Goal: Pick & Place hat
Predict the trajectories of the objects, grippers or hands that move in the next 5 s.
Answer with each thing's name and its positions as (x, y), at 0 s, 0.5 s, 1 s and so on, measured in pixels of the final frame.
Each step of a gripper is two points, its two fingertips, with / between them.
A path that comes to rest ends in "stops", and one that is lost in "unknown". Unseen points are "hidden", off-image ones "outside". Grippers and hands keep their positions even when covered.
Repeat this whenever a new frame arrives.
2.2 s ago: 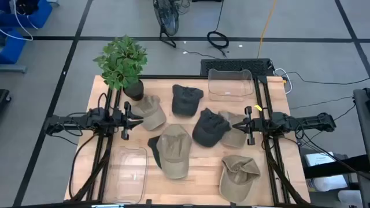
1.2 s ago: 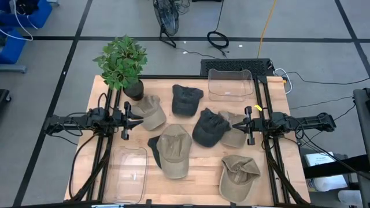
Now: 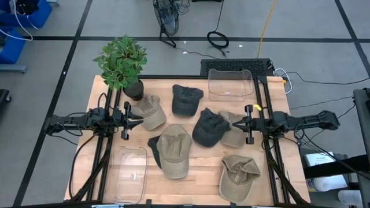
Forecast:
black baseball cap: (210, 128) (210, 128) (210, 128) (210, 128) (209, 128) (206, 127) (202, 127) (201, 127) (199, 127) (194, 128) (197, 124)
beige baseball cap: (234, 129) (234, 129) (234, 129) (234, 129) (233, 128) (231, 126) (229, 125) (229, 125) (227, 126) (223, 127) (222, 127)
robot's right gripper: (230, 126)/(230, 126) (215, 103)/(215, 103) (223, 107)/(223, 107) (241, 115)/(243, 114) (231, 128)/(239, 126) (219, 129)/(226, 128) (214, 126)/(220, 125) (215, 123)/(221, 120) (208, 128)/(213, 125) (204, 128)/(206, 126) (205, 122)/(206, 122)

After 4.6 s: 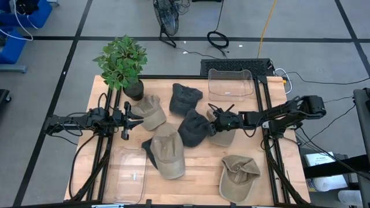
black baseball cap: (194, 128) (198, 122) (204, 105) (223, 74) (224, 74) (225, 75) (224, 76) (224, 78) stops
robot's right gripper: (204, 127)/(205, 126) (207, 119)/(207, 119) (215, 102)/(215, 102) (230, 73)/(230, 72) (227, 64)/(227, 64) (228, 71)/(228, 71) (231, 74)/(231, 73) (232, 81)/(234, 78) (242, 71)/(249, 67) (222, 85)/(223, 84) (206, 111)/(206, 111)

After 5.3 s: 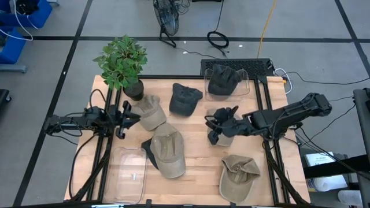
beige baseball cap: (168, 150) (168, 150) (168, 150) (168, 150) (168, 150) (168, 150) (168, 150) (169, 146) (161, 145) (149, 147) (141, 154)
robot's left gripper: (141, 117)/(141, 120) (146, 119)/(146, 119) (168, 119)/(168, 119) (163, 124)/(163, 124) (161, 128)/(163, 135) (160, 129)/(163, 140) (160, 134)/(161, 139) (165, 135)/(165, 135) (167, 136)/(168, 136) (151, 146)/(151, 146) (124, 163)/(124, 163)
robot's right gripper: (206, 123)/(206, 123) (219, 130)/(219, 130) (230, 132)/(230, 132) (232, 132)/(232, 132) (231, 132)/(231, 132) (230, 129)/(230, 129) (230, 128)/(230, 128) (230, 128)/(230, 128) (230, 128)/(230, 128) (229, 128)/(229, 128) (225, 130)/(225, 130)

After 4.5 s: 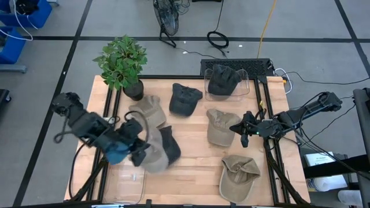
beige baseball cap: (149, 147) (141, 154) (132, 160) (125, 166) stops
robot's left gripper: (151, 146)/(151, 146) (124, 163)/(124, 163) (126, 166)/(126, 166) (124, 170)/(125, 170) (119, 172)/(123, 175) (102, 174)/(110, 181) (107, 153)/(112, 158) (147, 125)/(147, 125) (184, 125)/(184, 125) (193, 121)/(193, 121) (181, 116)/(181, 116)
robot's right gripper: (229, 128)/(229, 128) (225, 130)/(225, 130) (224, 129)/(224, 129) (224, 126)/(224, 126) (224, 127)/(224, 127) (224, 126)/(224, 126) (224, 126)/(224, 126) (225, 122)/(225, 122) (224, 116)/(226, 112) (225, 107)/(228, 101) (224, 106)/(229, 102)

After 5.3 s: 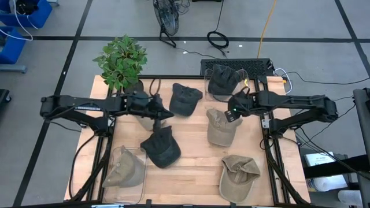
beige baseball cap: (223, 127) (223, 127) (219, 128) (214, 125) (210, 120) (207, 118) (208, 117) (207, 116) (201, 114) (188, 115) (169, 125)
robot's left gripper: (174, 115)/(174, 115) (173, 112)/(173, 112) (173, 110)/(173, 110) (175, 105)/(175, 106) (178, 101)/(179, 108) (195, 92)/(197, 106) (202, 101)/(202, 113) (202, 102)/(203, 110) (202, 110)/(202, 110) (189, 105)/(190, 105) (172, 121)/(172, 121)
robot's right gripper: (234, 113)/(241, 110) (234, 120)/(242, 120) (226, 119)/(233, 121) (221, 119)/(221, 119) (214, 110)/(214, 110) (209, 109)/(209, 109) (208, 109)/(208, 109) (207, 107)/(207, 107) (207, 105)/(208, 102) (214, 106)/(215, 99) (214, 113)/(216, 107)

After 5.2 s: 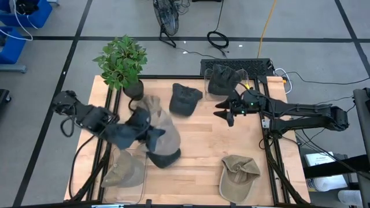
beige baseball cap: (161, 133) (143, 154) (131, 162) (125, 164) (128, 169) (131, 173) stops
robot's left gripper: (167, 131)/(167, 132) (148, 150)/(148, 150) (133, 161)/(134, 161) (134, 162)/(134, 162) (140, 170)/(141, 170) (133, 175)/(137, 176) (117, 175)/(123, 178) (125, 163)/(128, 164) (161, 138)/(161, 138) (190, 143)/(191, 143) (195, 134)/(195, 134)
robot's right gripper: (213, 113)/(214, 107) (212, 113)/(213, 108) (212, 110)/(213, 107) (212, 108)/(213, 104) (212, 108)/(213, 104) (212, 108)/(213, 104) (212, 106)/(212, 102) (212, 107)/(212, 103) (212, 113)/(212, 108) (213, 122)/(212, 117) (215, 129)/(212, 124)

